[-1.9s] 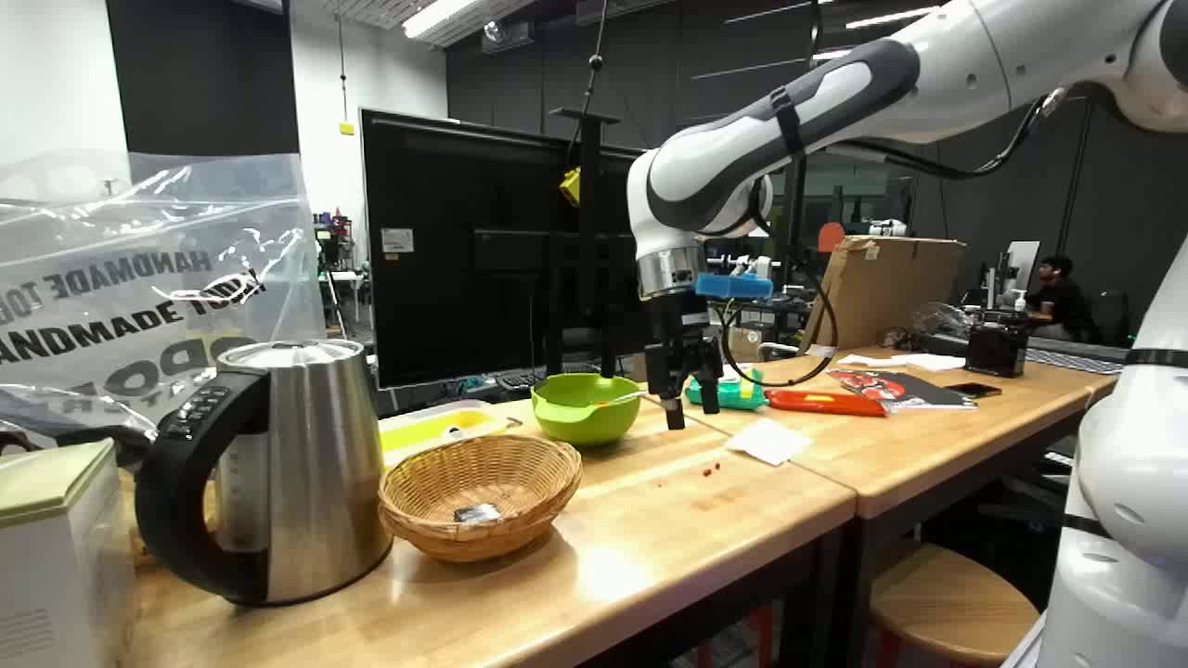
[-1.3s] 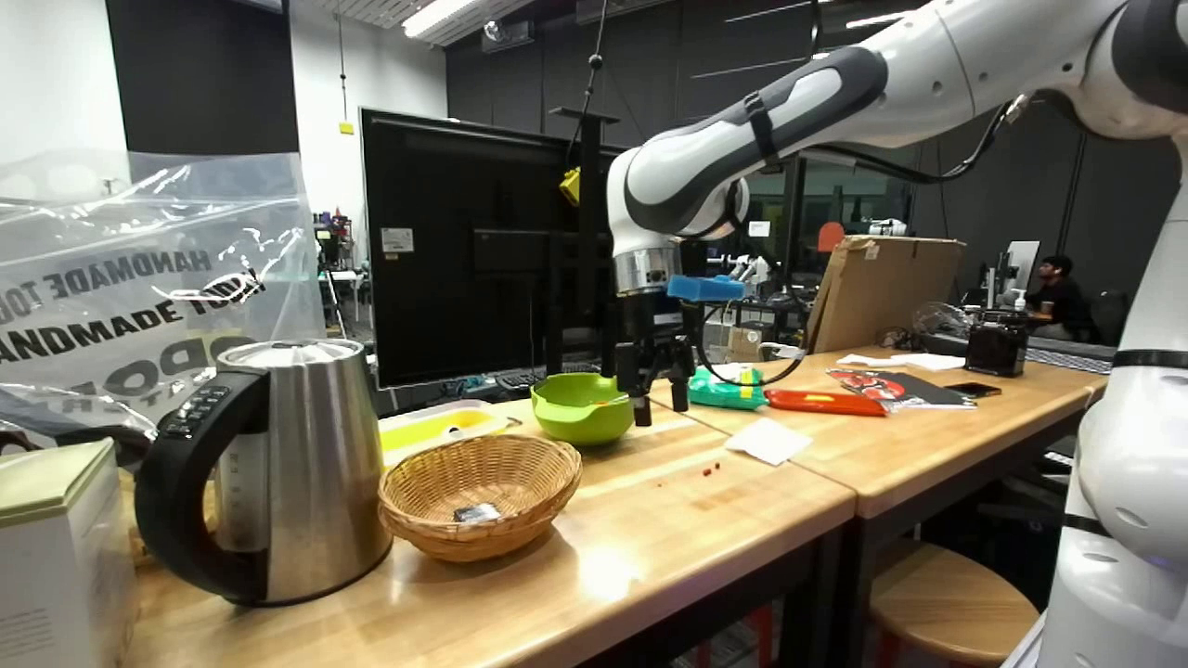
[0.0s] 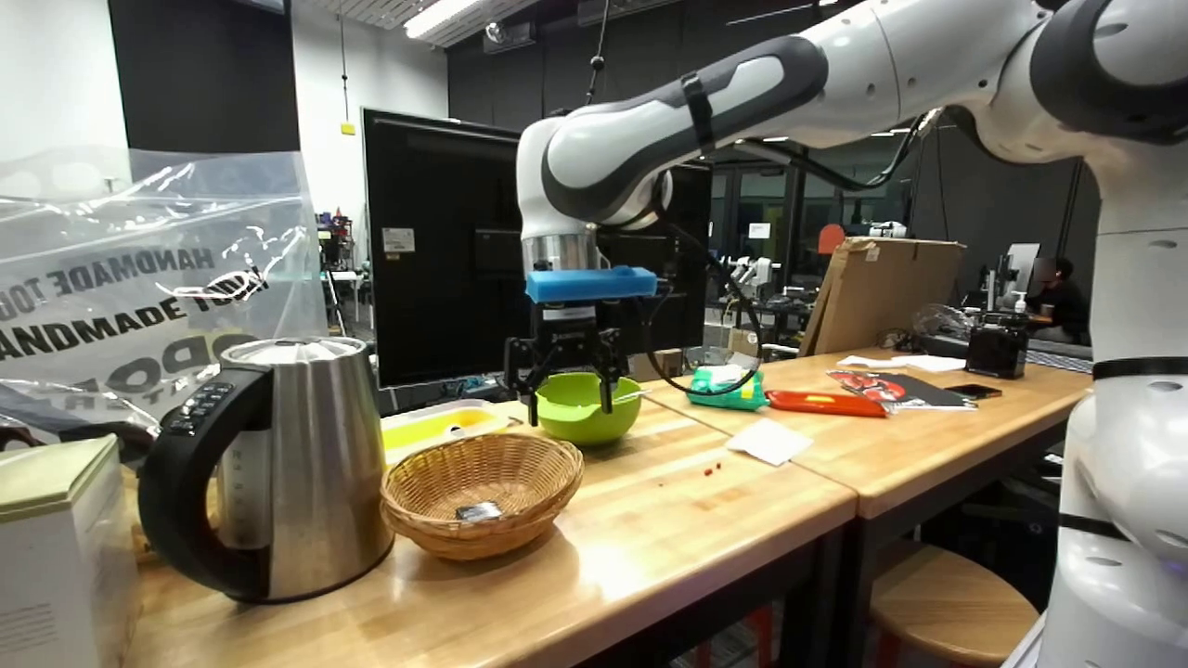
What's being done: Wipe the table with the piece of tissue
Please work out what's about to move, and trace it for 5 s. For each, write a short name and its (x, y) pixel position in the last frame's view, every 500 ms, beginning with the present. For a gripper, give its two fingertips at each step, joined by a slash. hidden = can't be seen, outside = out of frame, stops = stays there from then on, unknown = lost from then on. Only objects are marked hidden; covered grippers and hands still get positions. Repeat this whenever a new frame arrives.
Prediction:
gripper: (603, 410)/(537, 421) (665, 437)/(599, 440) (723, 471)/(656, 462) (759, 471)/(693, 453) (797, 435)/(731, 420) (878, 412)/(812, 401) (883, 405)/(819, 394) (883, 405)/(819, 395) (876, 408)/(814, 397) (892, 398)/(832, 381) (883, 396)/(826, 376)

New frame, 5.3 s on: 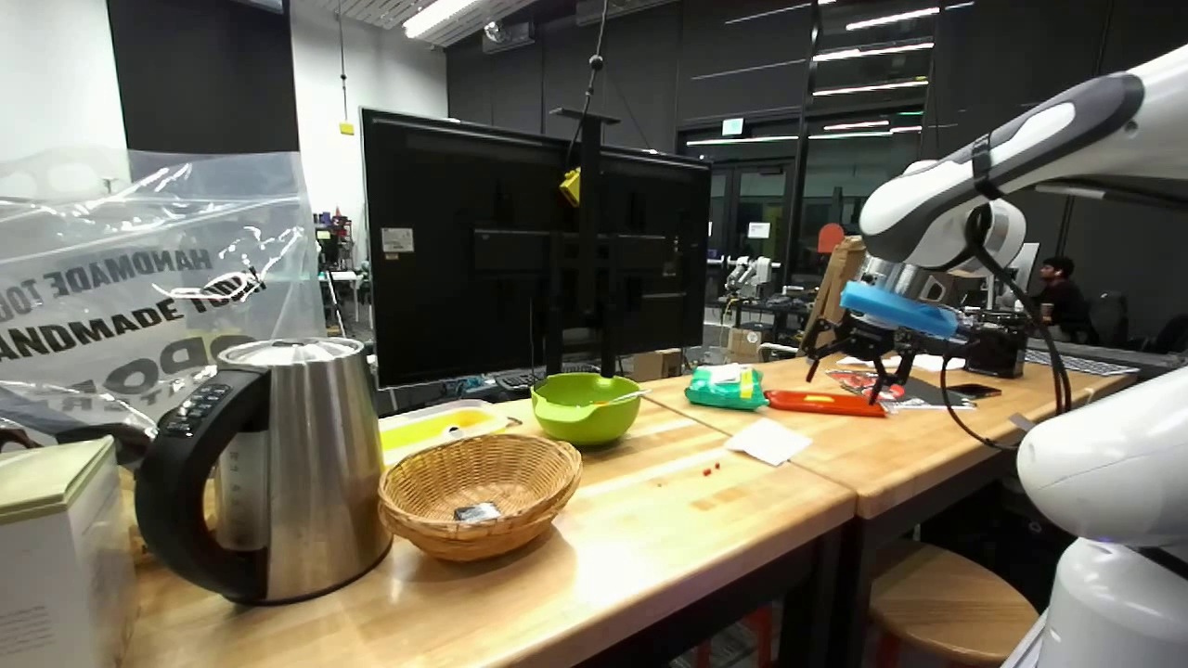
white tissue: (769, 442) (769, 442) (769, 442) (769, 442) (769, 442) (767, 442) (760, 441) (755, 440) (755, 440) (744, 442) (733, 444)
gripper: (866, 401)/(810, 381) (818, 403)/(766, 381) (817, 402)/(766, 379) (816, 413)/(766, 390) (795, 421)/(747, 400) (780, 438)/(736, 418) (767, 441)/(749, 433) (759, 438)/(759, 437) (758, 439)/(757, 439) (746, 443)/(746, 442) (735, 444)/(734, 444)

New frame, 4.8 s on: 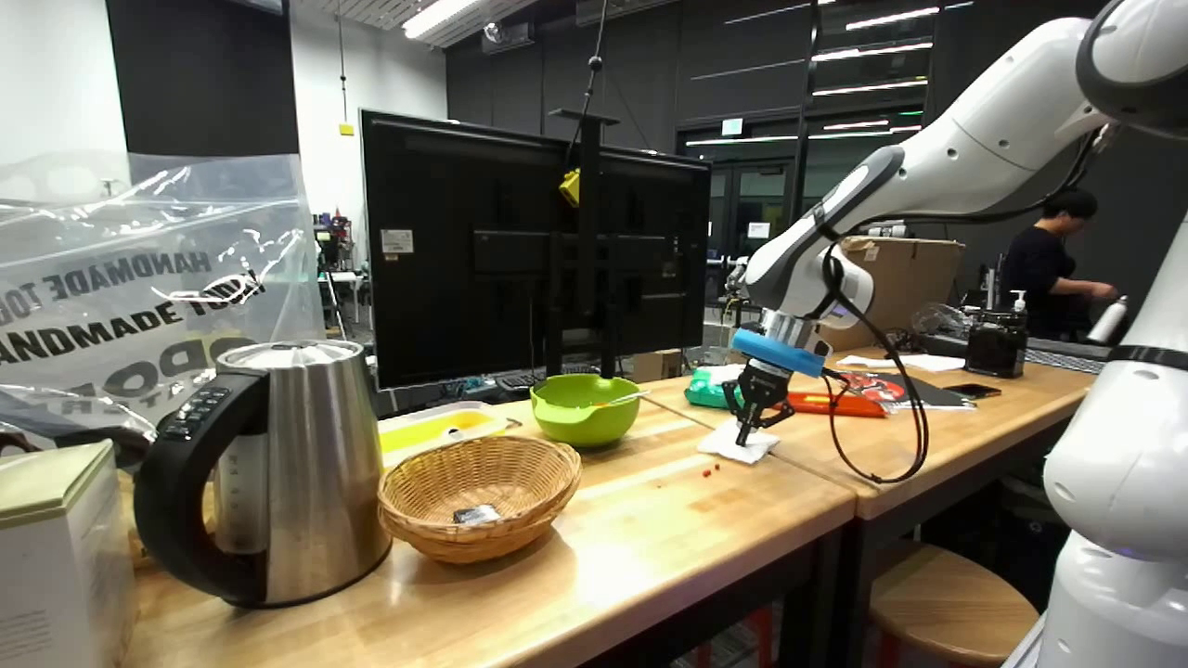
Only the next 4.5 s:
white tissue: (739, 442) (723, 447) (713, 453) (704, 459) (696, 466) (694, 474) (696, 484) (715, 484) (733, 484) (748, 484)
gripper: (741, 443)/(740, 443) (726, 447)/(725, 447) (720, 450)/(719, 450) (713, 456)/(712, 455) (698, 466)/(697, 466) (696, 475)/(696, 475) (700, 486)/(700, 486) (721, 488)/(720, 488) (741, 487)/(741, 487) (754, 484)/(753, 484)

